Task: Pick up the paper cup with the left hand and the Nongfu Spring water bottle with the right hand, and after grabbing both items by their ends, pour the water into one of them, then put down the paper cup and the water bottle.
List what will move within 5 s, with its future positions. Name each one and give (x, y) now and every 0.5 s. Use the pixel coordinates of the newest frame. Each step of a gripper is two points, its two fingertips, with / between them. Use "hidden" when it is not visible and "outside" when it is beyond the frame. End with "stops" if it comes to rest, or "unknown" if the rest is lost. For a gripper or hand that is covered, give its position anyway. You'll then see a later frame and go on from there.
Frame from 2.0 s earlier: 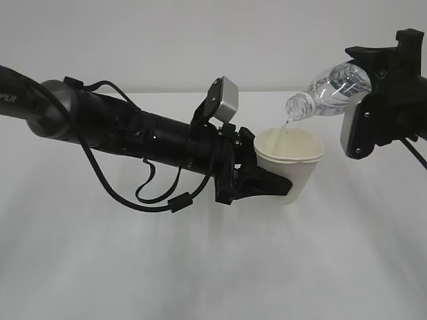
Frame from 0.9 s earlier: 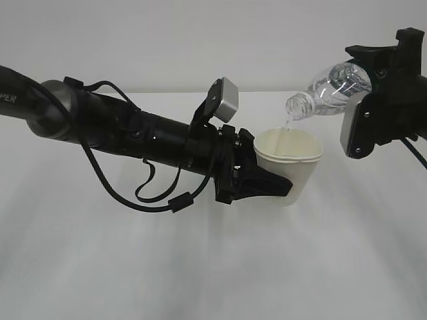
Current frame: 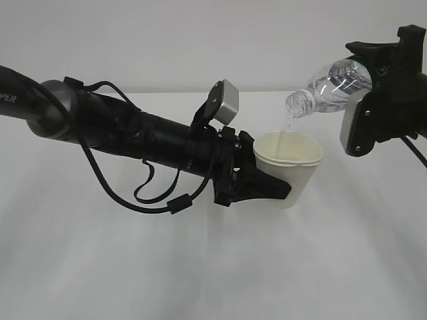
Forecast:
robot's right gripper: (345, 82)/(352, 50) (345, 80)/(351, 48) (345, 79)/(351, 46) (345, 75)/(352, 43) stops

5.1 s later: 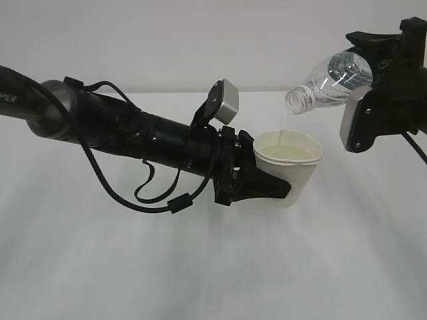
white paper cup: (287, 168) (288, 160) (287, 157) (286, 152) (279, 140) (252, 112) (222, 85) (191, 74) (151, 68) (129, 70) (125, 79)
clear water bottle with green label: (350, 77) (351, 75) (357, 67) (366, 56) (375, 48) (380, 44) (381, 47) (384, 47) (384, 47) (383, 49) (382, 53)
robot's left gripper: (280, 165)/(285, 184) (281, 158)/(287, 176) (279, 155)/(287, 173) (279, 153)/(287, 171) (272, 139)/(282, 153) (246, 114)/(257, 124) (218, 89)/(230, 97) (185, 78)/(197, 83) (145, 70)/(158, 74) (116, 73)/(130, 76) (114, 77)/(129, 81)
robot's right gripper: (345, 72)/(352, 40) (345, 72)/(353, 40) (348, 67)/(361, 33) (353, 63)/(373, 30) (362, 58)/(387, 28) (367, 56)/(395, 27) (367, 60)/(395, 32) (370, 60)/(399, 33) (370, 60)/(399, 33) (369, 62)/(398, 36) (367, 70)/(395, 44)

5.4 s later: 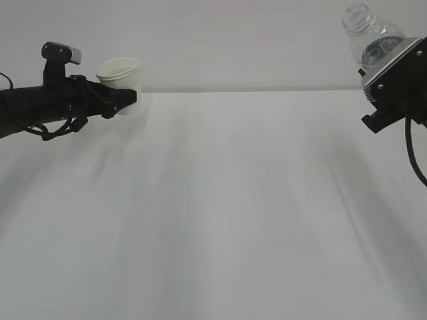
white paper cup: (121, 86) (120, 93) (114, 89) (89, 107) (66, 129) (57, 131) (58, 132) (59, 134) stops
clear water bottle with green label: (382, 56) (382, 59) (382, 59) (382, 59) (382, 66) (383, 65) (384, 69) (384, 69) (385, 74) (387, 70) (392, 67)
robot's left gripper: (116, 89)/(130, 93) (114, 96)/(129, 100) (108, 94)/(124, 98) (82, 112)/(101, 114) (55, 135)/(76, 134) (46, 137)/(67, 137) (48, 139)/(69, 139) (50, 141)/(72, 141) (48, 145)/(79, 146) (41, 155)/(73, 156) (31, 153)/(63, 154)
robot's right gripper: (367, 72)/(395, 46) (367, 75)/(394, 49) (366, 75)/(395, 50) (366, 75)/(395, 50) (366, 84)/(395, 60) (366, 83)/(396, 59) (366, 87)/(396, 64) (366, 88)/(396, 65) (366, 92)/(396, 69) (367, 88)/(397, 65) (367, 86)/(398, 64)

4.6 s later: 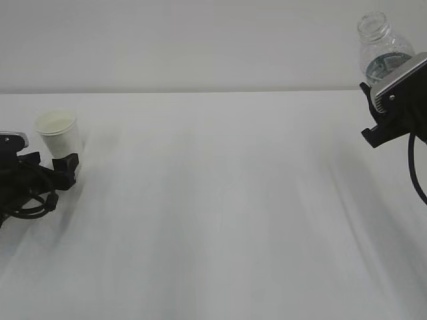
clear water bottle with green label: (387, 69) (393, 66) (399, 64) (402, 65) (395, 81) (389, 97) (382, 111) (375, 115) (368, 118) (364, 120) (362, 120)
robot's left gripper: (39, 156)/(71, 157) (33, 155)/(65, 157) (48, 156)/(80, 160) (66, 158)/(97, 163) (66, 156)/(97, 162) (66, 156)/(97, 162) (70, 157)/(100, 163) (71, 156)/(101, 162) (61, 149)/(92, 153) (46, 143)/(78, 145) (45, 143)/(77, 144)
robot's right gripper: (367, 87)/(398, 64) (367, 85)/(398, 64) (367, 83)/(399, 67) (373, 91)/(406, 81) (370, 113)/(401, 106) (357, 134)/(386, 129) (352, 126)/(380, 122) (348, 128)/(375, 125) (341, 133)/(368, 131) (338, 137)/(364, 136) (337, 135)/(362, 133)

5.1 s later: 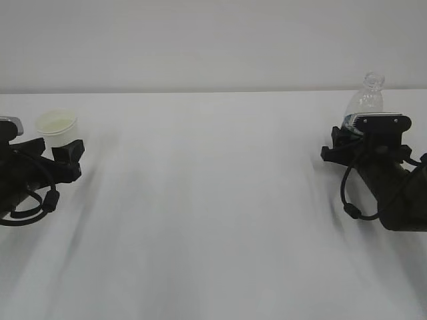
robot's left gripper: (45, 143)/(77, 144) (46, 143)/(77, 144) (46, 144)/(77, 145) (45, 144)/(77, 146) (40, 147)/(72, 150) (24, 125)/(58, 127) outside/(29, 80) outside outside outside outside
robot's right gripper: (337, 135)/(362, 133) (327, 138)/(357, 135) (332, 136)/(365, 133) (343, 135)/(378, 132) (350, 145)/(386, 142) (360, 135)/(398, 132) (368, 113)/(408, 109) (390, 78)/outside outside outside outside

